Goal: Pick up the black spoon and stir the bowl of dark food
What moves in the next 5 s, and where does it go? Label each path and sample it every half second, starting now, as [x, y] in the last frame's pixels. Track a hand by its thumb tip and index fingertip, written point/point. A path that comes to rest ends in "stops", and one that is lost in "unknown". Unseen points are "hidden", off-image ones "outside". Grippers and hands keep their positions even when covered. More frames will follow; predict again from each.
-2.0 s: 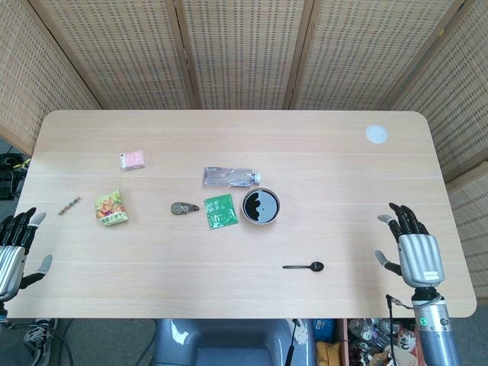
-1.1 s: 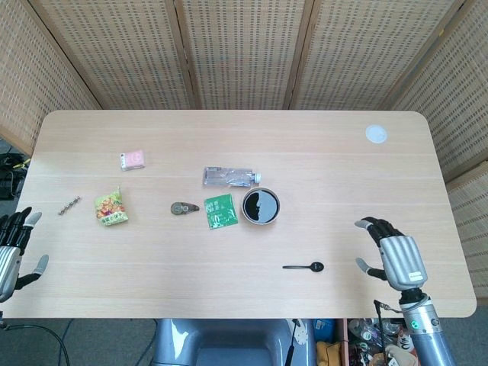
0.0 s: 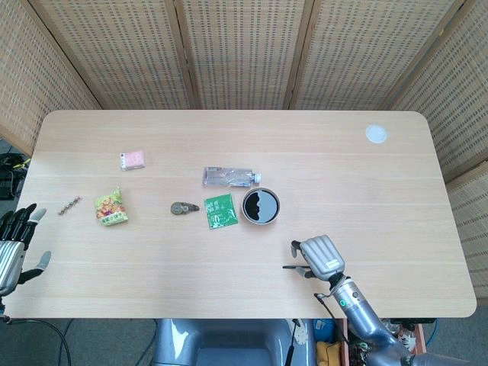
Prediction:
black spoon: [303, 267] [303, 267] [303, 267] [303, 266] [303, 263] [303, 261] [303, 260] [305, 258] [303, 245] [298, 232] [286, 218]
right robot hand: [297, 268]/[294, 256] [290, 269]/[286, 261] [289, 269]/[285, 263] [290, 269]/[287, 264] [291, 267]/[288, 263] [291, 267]/[289, 262] [292, 267]/[290, 262] [294, 265]/[292, 260] [292, 251]/[289, 247] [288, 236]/[285, 233] [278, 217]/[274, 214]

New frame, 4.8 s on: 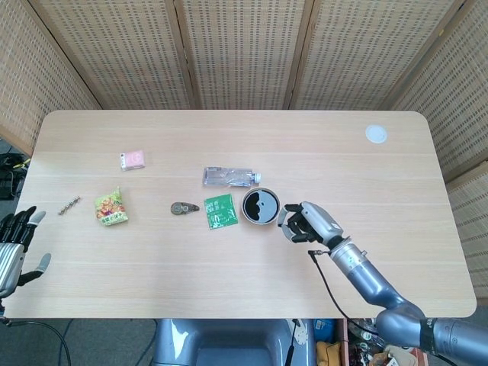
black spoon: [293, 224] [277, 208] [263, 201] [255, 200] [255, 203] [255, 206] [255, 205] [257, 206] [256, 205] [260, 203] [260, 206]
right robot hand: [284, 226]/[279, 223] [270, 203]/[266, 200] [256, 195]/[253, 191] [247, 197]/[244, 193] [247, 201]/[244, 197] [248, 205]/[244, 201] [248, 203]/[245, 199] [251, 204]/[248, 200] [250, 203]/[246, 199] [255, 201]/[252, 197] [256, 205]/[252, 201]

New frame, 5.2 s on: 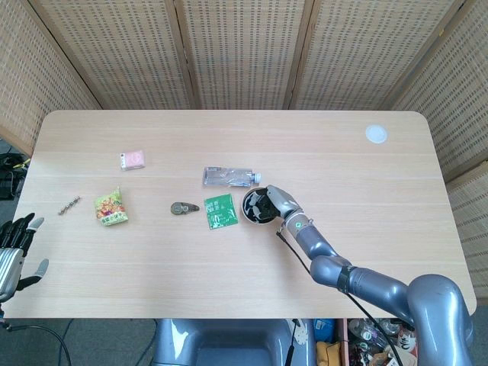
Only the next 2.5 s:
right robot hand: [254, 207]/[250, 204] [260, 204]/[256, 199] [263, 206]/[260, 201] [259, 216]/[262, 201] [263, 206]/[268, 192] [303, 200]/[307, 182]

